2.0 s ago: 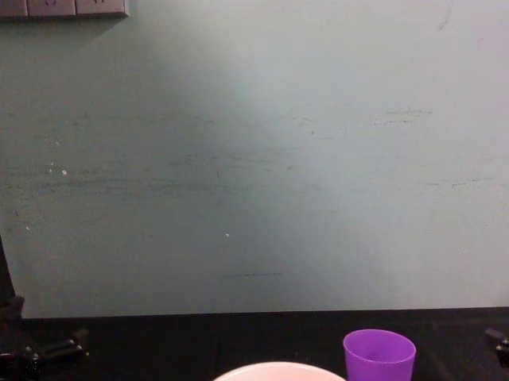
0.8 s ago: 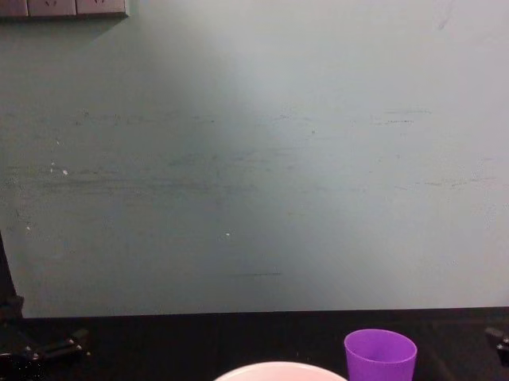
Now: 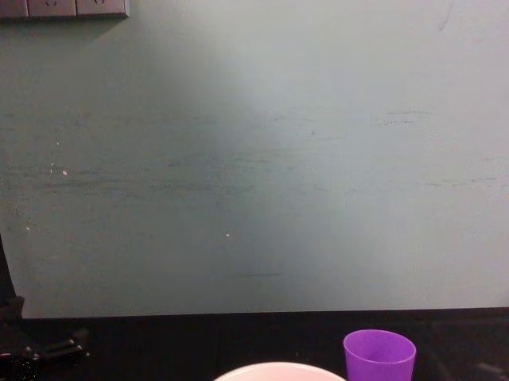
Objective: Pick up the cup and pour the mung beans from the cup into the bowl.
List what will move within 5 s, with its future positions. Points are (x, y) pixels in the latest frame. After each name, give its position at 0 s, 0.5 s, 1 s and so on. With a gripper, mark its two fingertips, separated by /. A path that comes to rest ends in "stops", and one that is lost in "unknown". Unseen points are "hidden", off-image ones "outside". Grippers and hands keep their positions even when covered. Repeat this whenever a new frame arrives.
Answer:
purple plastic cup: (379, 370) (379, 370) (375, 369) (373, 368) (371, 368) (400, 353) (479, 324) (507, 291) (506, 278) stops
right gripper: (422, 379)/(480, 371) (367, 379)/(425, 368) (346, 378)/(401, 353) (340, 376)/(390, 348) (344, 374)/(387, 349) (376, 352)/(420, 328) (459, 311)/(493, 292) (497, 275)/(507, 260) (495, 263)/(507, 247) stops

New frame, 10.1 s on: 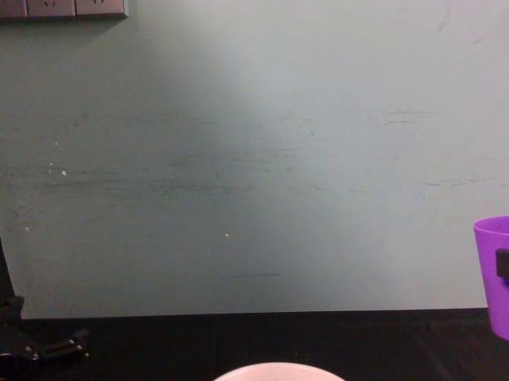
purple plastic cup: (507, 278) (507, 278) (498, 265) (460, 261) (399, 299) (385, 309) (369, 303) (357, 303) (350, 307) (347, 311) (348, 313)
mung beans: hidden hidden hidden hidden hidden (394, 321) (371, 317) (351, 317) (336, 332) (332, 345) (327, 356)
right gripper: (497, 262)/(507, 247) (497, 262)/(507, 247) (483, 249)/(506, 236) (435, 254)/(474, 231) (368, 316)/(402, 259) (364, 345)/(375, 271) (349, 339)/(353, 266) (341, 334)/(332, 264) (344, 336)/(323, 269) (348, 340)/(319, 278) (352, 341)/(317, 284)

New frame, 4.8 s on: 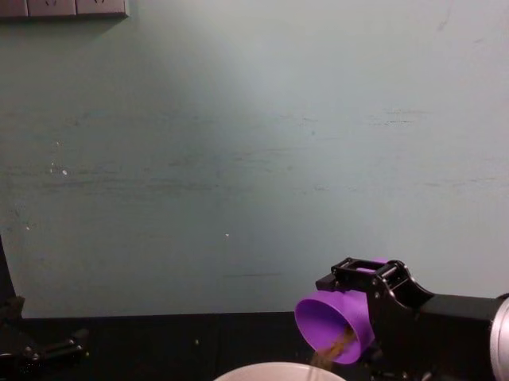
purple plastic cup: (348, 314) (348, 311) (348, 307) (349, 303) (351, 299) (361, 297) (395, 288) (428, 300) (439, 333) (437, 363) (429, 375)
mung beans: (332, 352) (320, 362) hidden hidden hidden hidden hidden hidden hidden hidden hidden
right gripper: (351, 343)/(318, 283) (353, 339)/(315, 286) (356, 332)/(314, 286) (358, 325)/(314, 286) (360, 319)/(314, 286) (367, 319)/(329, 279) (383, 316)/(382, 249) (398, 313)/(440, 264) (414, 326)/(460, 302) (413, 363)/(458, 340) (404, 379)/(448, 364)

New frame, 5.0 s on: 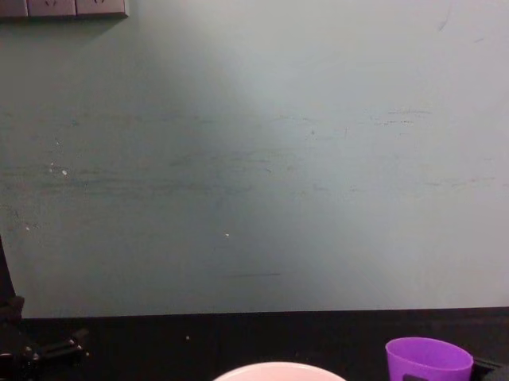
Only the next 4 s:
right gripper: (404, 379)/(448, 364) (397, 379)/(444, 361) (390, 379)/(440, 359) (383, 379)/(436, 356) outside outside outside outside outside

